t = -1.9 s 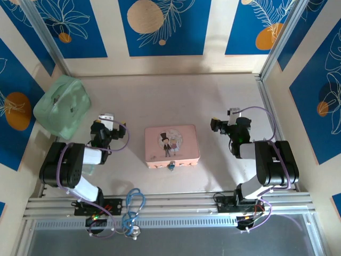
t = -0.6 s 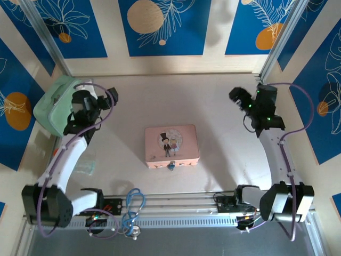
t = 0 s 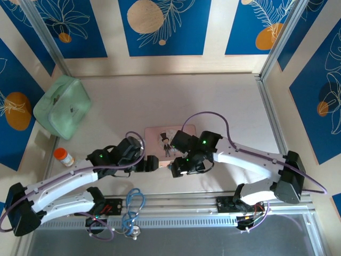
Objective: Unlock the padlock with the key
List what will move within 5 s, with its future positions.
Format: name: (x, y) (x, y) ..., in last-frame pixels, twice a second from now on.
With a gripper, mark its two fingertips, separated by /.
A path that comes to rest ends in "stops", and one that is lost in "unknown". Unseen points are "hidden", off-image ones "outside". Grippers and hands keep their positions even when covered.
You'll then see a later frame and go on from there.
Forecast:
pink tin box: (172, 146) (173, 145) (170, 135) (169, 129) (168, 129) (169, 128) (169, 127) (169, 126) (169, 124) stops
small blue padlock: (172, 166) (172, 165) (171, 154) hidden hidden hidden hidden hidden hidden (167, 142) hidden
small silver key: (172, 170) (173, 169) (173, 158) hidden hidden hidden hidden hidden hidden (168, 146) hidden
robot's left gripper: (141, 165)/(156, 164) (148, 163)/(162, 157) (150, 148)/(162, 139) (140, 151)/(152, 143) (142, 152)/(150, 145) (141, 153)/(149, 146) (138, 152)/(146, 144) (139, 153)/(147, 146) (141, 153)/(149, 147) (147, 154)/(154, 151) (164, 139)/(173, 140)
robot's right gripper: (178, 174)/(190, 172) (174, 159)/(187, 160) (168, 143)/(180, 144) (162, 147)/(175, 146) (161, 148)/(173, 148) (163, 146)/(174, 146) (167, 145)/(172, 145) (166, 145)/(176, 146) (169, 145)/(171, 145) (167, 144)/(174, 144) (192, 144)/(199, 147)

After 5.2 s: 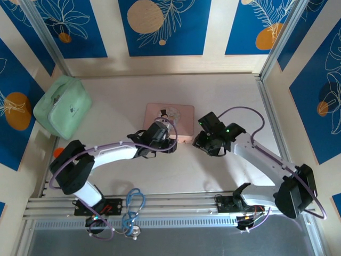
pink tin box: (168, 123) (168, 123) (168, 123) (171, 123) (173, 123) (176, 125) (178, 128) (179, 130) (179, 128) stops
robot's left gripper: (164, 143)/(175, 145) (162, 149)/(172, 151) (163, 142)/(173, 143) (165, 142)/(172, 143) (169, 141)/(173, 142) (175, 147)/(179, 148) (177, 150)/(181, 151) (176, 153)/(179, 153) (177, 152)/(180, 151) stops
robot's right gripper: (197, 145)/(205, 149) (198, 142)/(205, 147) (199, 141)/(206, 145) (201, 142)/(207, 147) (202, 143)/(208, 148) (190, 158)/(196, 161) (185, 164)/(191, 168) (183, 155)/(187, 157) (175, 157)/(179, 159) (178, 154)/(182, 155) (176, 150)/(179, 151)

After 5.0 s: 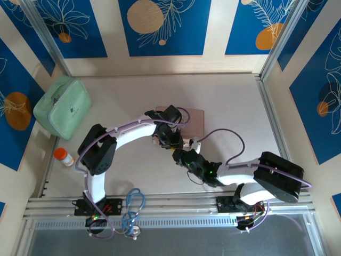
robot's left gripper: (177, 150)/(180, 149) (178, 148)/(181, 148) (177, 148)/(181, 147) (170, 147)/(180, 144) (174, 144)/(184, 143) (171, 146)/(180, 143) (174, 147)/(181, 144) (177, 146)/(181, 144) (178, 145)/(181, 144) stops
robot's right gripper: (176, 150)/(179, 151) (179, 150)/(180, 150) (179, 150)/(179, 150) (178, 152)/(178, 152) (178, 152)/(178, 152) (178, 151)/(178, 152) (178, 152)/(178, 152) (178, 152)/(178, 152) (179, 152)/(183, 155) (189, 155)/(194, 158) (184, 151)/(187, 153)

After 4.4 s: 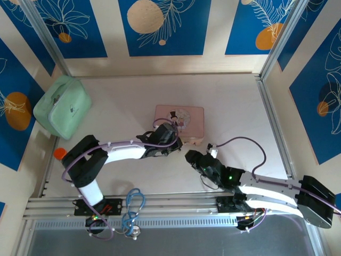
pink tin box: (179, 125) (180, 125) (180, 125) (181, 124) (181, 123) (181, 123) (181, 123) (180, 122) (178, 120) (176, 117) (176, 116)
robot's left gripper: (178, 145)/(180, 144) (179, 146)/(181, 144) (180, 146)/(182, 144) (180, 145)/(182, 144) (180, 144)/(182, 142) (182, 143)/(183, 141) (182, 143)/(183, 142) (181, 142)/(183, 141) (180, 141)/(182, 140) (179, 136)/(180, 135) (178, 137)/(184, 133)
robot's right gripper: (188, 153)/(193, 157) (185, 152)/(189, 154) (184, 149)/(186, 150) (184, 148)/(184, 148) (184, 147)/(184, 147) (185, 147)/(186, 148) (185, 145)/(187, 146) (184, 143)/(186, 145) (183, 143)/(183, 144) (182, 141)/(182, 141) (183, 140)/(183, 140)

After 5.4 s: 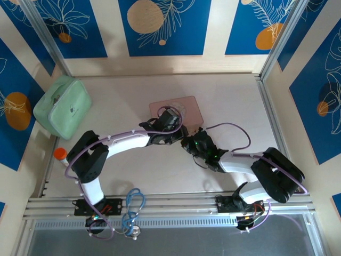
pink tin box: (177, 117) (177, 118) (178, 118) (178, 118) (179, 118) (179, 118) (177, 116) (175, 115) (171, 107) (170, 102) (178, 107)
robot's left gripper: (180, 137)/(186, 134) (177, 141)/(186, 136) (178, 141)/(186, 137) (182, 140)/(185, 138) (180, 141)/(187, 137) (183, 140)/(186, 138) (185, 135)/(187, 133) (182, 133)/(184, 131) (178, 127)/(180, 125) (178, 123)/(178, 121) (184, 131)/(185, 128)
robot's right gripper: (184, 140)/(184, 141) (184, 142)/(184, 142) (184, 143)/(184, 143) (186, 143)/(186, 144) (186, 143)/(186, 143) (186, 143)/(187, 143) (190, 141)/(190, 141) (187, 138)/(187, 138) (182, 132)/(182, 133) (181, 128)/(181, 128) (186, 128)/(187, 134)

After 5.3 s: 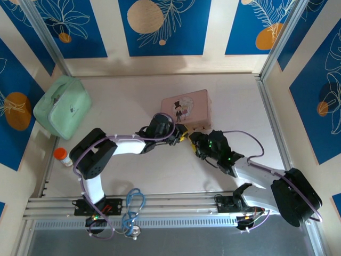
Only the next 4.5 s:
pink tin box: (186, 112) (186, 112) (186, 113) (186, 113) (184, 112) (181, 108) (178, 104) (179, 111) (182, 118) (191, 121)
small silver key: (188, 137) hidden hidden hidden hidden hidden hidden hidden hidden (183, 145)
robot's left gripper: (187, 134)/(188, 132) (187, 135)/(189, 133) (187, 136)/(189, 133) (187, 135)/(188, 133) (185, 134)/(187, 131) (185, 131)/(186, 129) (182, 123)/(182, 121) (176, 133)/(178, 130) (177, 138)/(178, 135) (183, 140)/(185, 137)
robot's right gripper: (190, 137)/(192, 144) (190, 135)/(193, 138) (189, 136)/(190, 137) (188, 136)/(189, 137) (186, 135)/(187, 136) (187, 135)/(187, 135) (185, 127)/(184, 127) (180, 135)/(180, 135) (181, 139)/(180, 142) (186, 131)/(189, 137)

